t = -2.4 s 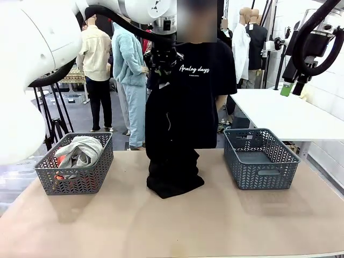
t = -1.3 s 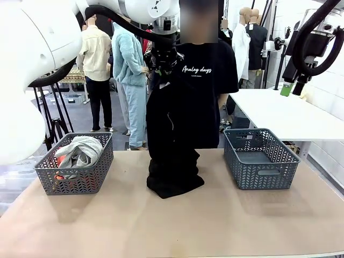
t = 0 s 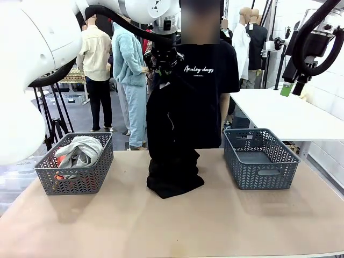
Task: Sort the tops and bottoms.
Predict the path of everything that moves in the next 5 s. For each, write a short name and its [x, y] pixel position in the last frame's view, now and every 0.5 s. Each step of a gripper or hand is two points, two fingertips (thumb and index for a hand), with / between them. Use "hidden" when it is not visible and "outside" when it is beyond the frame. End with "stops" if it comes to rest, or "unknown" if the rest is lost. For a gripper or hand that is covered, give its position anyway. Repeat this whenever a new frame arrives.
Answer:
black garment with white label: [172, 117] [172, 117] [172, 117] [172, 117] [172, 117] [172, 117] [173, 114] [184, 87] [212, 91] [194, 92] [222, 93]
hand on the right: [220, 134]/[220, 141] [235, 123]/[235, 129] [249, 112]/[251, 118] [257, 106]/[259, 112] [254, 107]/[258, 115] [252, 107]/[256, 118] [249, 108]/[254, 119] [248, 105]/[253, 117] stops
robot's left gripper: [166, 78]/[163, 78] [166, 78]/[163, 78] [166, 78]/[163, 78] [166, 78]/[163, 78] [166, 78]/[163, 78] [166, 78]/[163, 78] [166, 74]/[164, 74] [188, 41]/[185, 42] [195, 45]/[193, 46] [194, 44]/[192, 45] [216, 45]/[213, 47]

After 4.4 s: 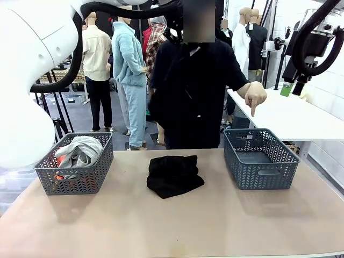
black garment with white label: [187, 90] [220, 97] [230, 79] [249, 82] [247, 95] [248, 103] [249, 111] [267, 129] [266, 144] [264, 148] [261, 147]
robot's left gripper: [194, 44]/[192, 45] [209, 46]/[207, 47] [232, 29]/[230, 31] [247, 24]/[245, 26] [255, 49]/[253, 51] [257, 54]/[256, 56] [263, 61]/[261, 63] [271, 78]/[269, 80] [276, 114]/[274, 115] [264, 119]/[262, 121] [256, 117]/[255, 118]

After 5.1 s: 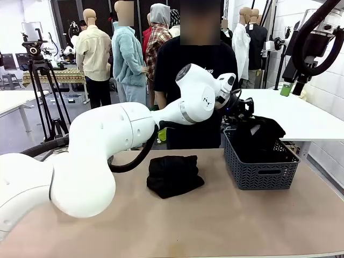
black garment with white label: [261, 147] [261, 149] [261, 149] [261, 152] stops
robot's left gripper: [255, 118]/[253, 119] [256, 122]/[252, 124] [260, 118]/[247, 125] [257, 107]/[238, 118] [255, 101]/[235, 113] [254, 102]/[235, 113] [254, 102]/[235, 113] [254, 102]/[235, 113] [242, 104]/[219, 111] [215, 82]/[189, 86] [216, 87]/[191, 90]

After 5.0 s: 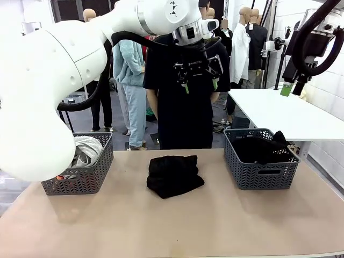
robot's left gripper: [216, 87]/[191, 90] [173, 91]/[148, 89] [135, 88]/[108, 82] [134, 92]/[108, 85] [107, 95]/[80, 94] [86, 118]/[55, 123] [99, 102]/[72, 107] [93, 93]/[69, 97] [93, 94]/[70, 95] stops

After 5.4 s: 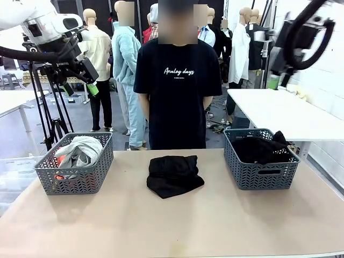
robot's right gripper: [283, 87]/[270, 88] [220, 127]/[209, 129] [216, 140]/[205, 142] [208, 136]/[197, 139] [179, 148]/[166, 155] [179, 155]/[167, 164] [179, 162]/[167, 171] [181, 164]/[169, 174] [182, 167]/[172, 175] [182, 171]/[178, 174] [180, 172]/[179, 172]

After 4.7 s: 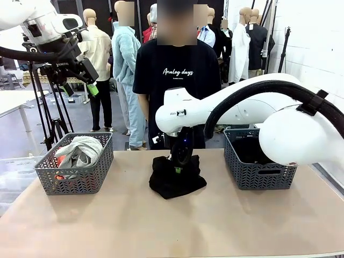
plain black garment: [177, 177] [177, 176] [175, 170] [174, 161] [174, 162] [175, 158] [177, 137] [177, 121] stops
robot's right gripper: [180, 171]/[179, 172] [180, 171]/[179, 172] [171, 142]/[170, 142] [174, 121]/[173, 122] [173, 123]/[172, 124] [175, 121]/[174, 121] [175, 88]/[174, 89] [174, 73]/[173, 74] stops

